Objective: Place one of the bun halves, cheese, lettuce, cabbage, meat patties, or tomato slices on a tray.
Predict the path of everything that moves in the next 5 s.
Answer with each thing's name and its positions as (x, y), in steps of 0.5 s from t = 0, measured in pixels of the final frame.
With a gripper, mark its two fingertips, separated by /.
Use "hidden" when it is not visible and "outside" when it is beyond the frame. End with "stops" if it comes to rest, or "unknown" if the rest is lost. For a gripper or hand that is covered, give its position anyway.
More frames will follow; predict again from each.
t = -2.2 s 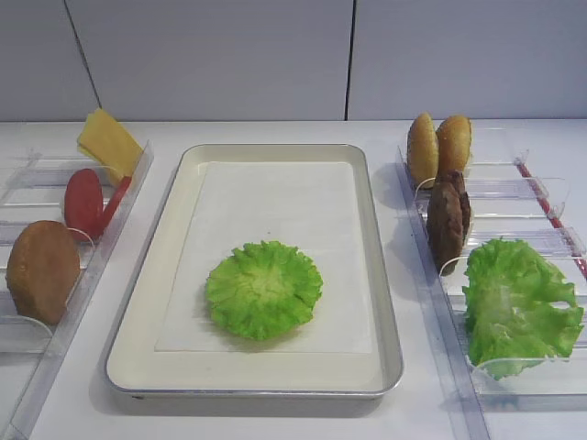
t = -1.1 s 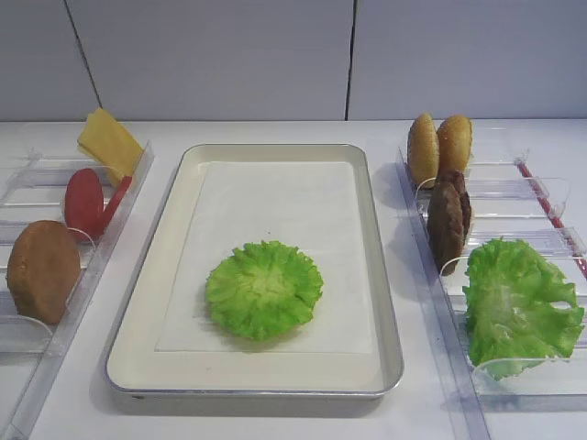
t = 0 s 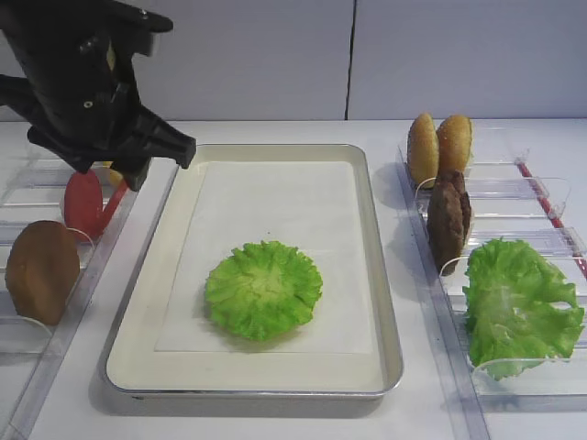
red tomato slice: (112, 207) (112, 207) (112, 207) (111, 207) (110, 207) (107, 207) (104, 207) (127, 193) (134, 193) (138, 218) (185, 244)
robot's left gripper: (93, 169)/(136, 182) (96, 166)/(145, 184) (104, 183)/(148, 201) (108, 187)/(146, 204) (110, 190)/(137, 202) (113, 190)/(120, 194) (111, 186)/(120, 190) (136, 167)/(145, 172) (132, 164)/(142, 168) (122, 188)/(133, 189) (163, 249)/(173, 249)

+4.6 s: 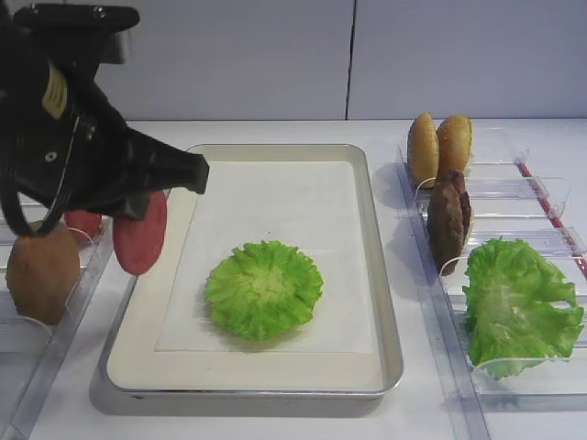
red tomato slice: (140, 229) (202, 250) (229, 236) (243, 238) (258, 260) (255, 262) (252, 265) (259, 265) (258, 269) (254, 273) (252, 276)
robot's left gripper: (131, 211)/(142, 212) (184, 242)/(194, 241) (212, 225)/(220, 224) (225, 240)/(231, 235) (242, 244)/(247, 239) (237, 250)/(242, 246) (235, 254)/(240, 250) (243, 254)/(248, 249) (238, 261)/(243, 257) (231, 269)/(239, 264) (221, 257)/(250, 242)

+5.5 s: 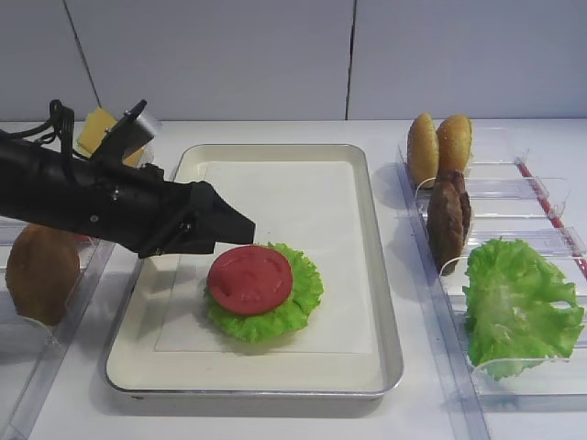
robot's left gripper: (219, 246)/(249, 236) (209, 200)/(240, 205) (164, 151)/(201, 169) (104, 99)/(147, 119) (26, 137)/(73, 162) outside outside outside stops

